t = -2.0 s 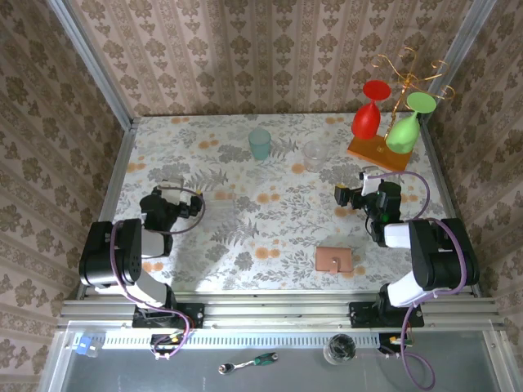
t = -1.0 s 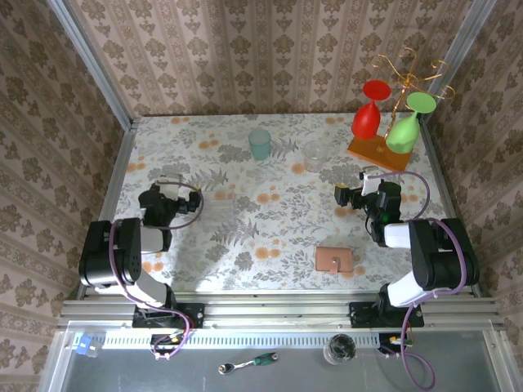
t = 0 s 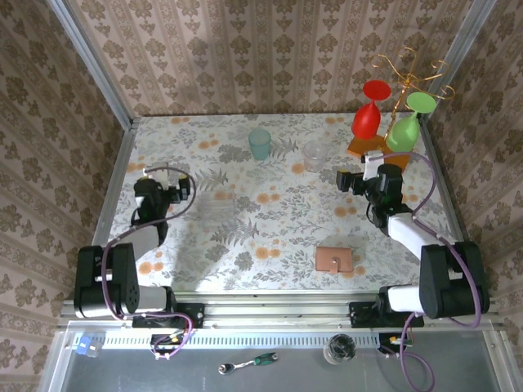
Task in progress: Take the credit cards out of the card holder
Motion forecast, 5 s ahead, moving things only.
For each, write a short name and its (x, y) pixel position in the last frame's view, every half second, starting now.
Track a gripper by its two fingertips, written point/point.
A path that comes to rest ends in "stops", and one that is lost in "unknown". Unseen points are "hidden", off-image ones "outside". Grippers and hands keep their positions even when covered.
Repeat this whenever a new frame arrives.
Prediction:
clear plastic tray: (217, 211) (217, 211) (217, 211) (218, 210) (218, 209) (219, 208) (239, 194) (264, 183) (270, 184) (275, 185) (275, 185)
robot's left gripper: (153, 177)/(182, 177) (160, 179)/(186, 174) (187, 192)/(206, 189) (197, 198)/(204, 197) (201, 199)/(205, 198) (205, 197)/(206, 196) (220, 184)/(220, 184) (245, 170)/(245, 170) (257, 171)/(257, 171) (261, 170)/(262, 169) (261, 169)/(264, 168)
robot's right gripper: (341, 170)/(369, 167) (332, 175)/(359, 173) (334, 177)/(360, 178) (335, 178)/(361, 180) (335, 179)/(362, 181) (336, 178)/(363, 180) (338, 177)/(366, 178) (339, 178)/(367, 179) (339, 178)/(366, 179) (338, 178)/(365, 179) (333, 183)/(360, 184)

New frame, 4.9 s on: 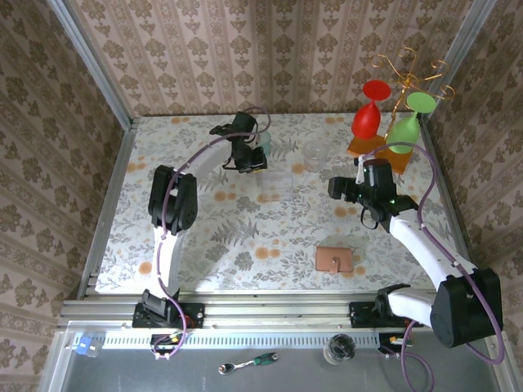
pink leather card holder: (334, 260) (334, 260) (334, 260) (334, 260) (327, 251) (320, 243) (313, 241) (299, 239) (284, 238) stops
robot's left gripper: (261, 169)/(264, 169) (253, 168)/(259, 166) (220, 156)/(226, 155) (204, 160)/(212, 161) (200, 165)/(208, 165) (200, 167)/(208, 168) (200, 166)/(208, 166) (198, 167)/(208, 166) (209, 185)/(219, 184) (218, 208)/(227, 204) (224, 211)/(235, 206)
robot's right gripper: (334, 183)/(360, 184) (318, 202)/(341, 208) (315, 244)/(341, 255) (318, 268)/(344, 283) (314, 246)/(340, 262) (305, 229)/(331, 241) (304, 229)/(328, 237) (290, 232)/(312, 235) (274, 228)/(293, 228) (268, 227)/(287, 226) (268, 229)/(290, 228)

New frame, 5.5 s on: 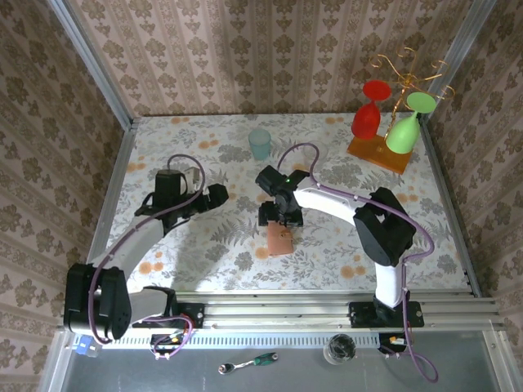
robot's left gripper: (206, 201)/(227, 193) (234, 208)/(245, 202) (242, 214)/(248, 210) (242, 214)/(247, 209) (242, 214)/(247, 210) (242, 215)/(247, 211) (243, 215)/(248, 211) (248, 217)/(253, 213) stops
robot's right gripper: (267, 223)/(290, 224) (279, 232)/(293, 231) (279, 234)/(288, 233) (279, 237)/(287, 236) (277, 238)/(285, 237) (276, 238)/(283, 237) (279, 238)/(281, 238) (279, 237)/(282, 237) (283, 235)/(287, 235) (288, 234)/(293, 233) (291, 236)/(296, 236)

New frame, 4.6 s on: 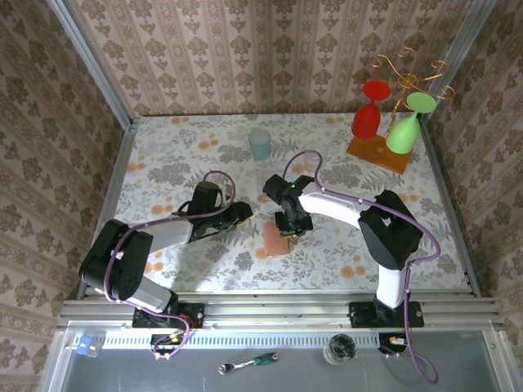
pink leather card holder: (276, 238) (276, 238) (276, 238) (274, 238) (275, 236) (278, 232) (278, 229) (276, 228) (270, 228) (277, 228) (278, 228)
robot's left gripper: (248, 217)/(254, 213) (250, 216)/(255, 212) (254, 216)/(259, 212) (255, 215)/(261, 211) (254, 214)/(259, 210) (245, 208)/(250, 204) (238, 220)/(249, 214) (246, 220)/(254, 214) (243, 205)/(252, 202) (239, 212)/(247, 209) (248, 215)/(251, 214)
robot's right gripper: (289, 234)/(294, 234) (291, 237)/(296, 237) (291, 238)/(295, 239) (287, 236)/(290, 237) (289, 233)/(290, 234) (293, 225)/(294, 225) (286, 217)/(287, 217) (282, 217)/(282, 217) (281, 216)/(282, 216) (305, 224)/(305, 224) (305, 224)/(306, 224)

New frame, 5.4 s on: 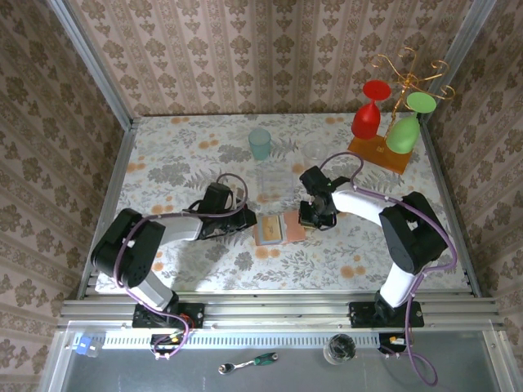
robot's right gripper: (306, 224)/(307, 224) (306, 228)/(307, 229) (307, 228)/(309, 228) (307, 225)/(310, 226) (313, 225)/(319, 226) (315, 226)/(326, 227) (316, 224)/(327, 225) (306, 211)/(318, 212) (277, 215)/(285, 217) (274, 220)/(280, 222) (274, 222)/(279, 224)

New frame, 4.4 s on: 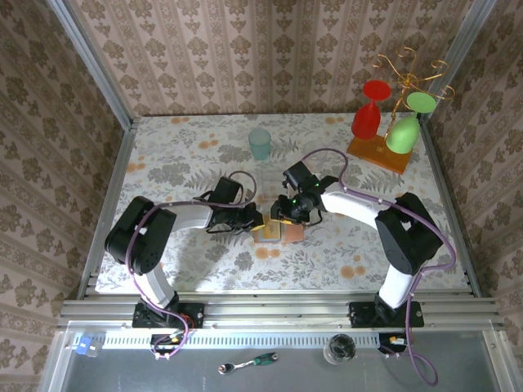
robot's right gripper: (274, 218)/(281, 220) (273, 222)/(280, 223) (274, 224)/(279, 225) (275, 224)/(280, 225) (277, 225)/(282, 226) stops

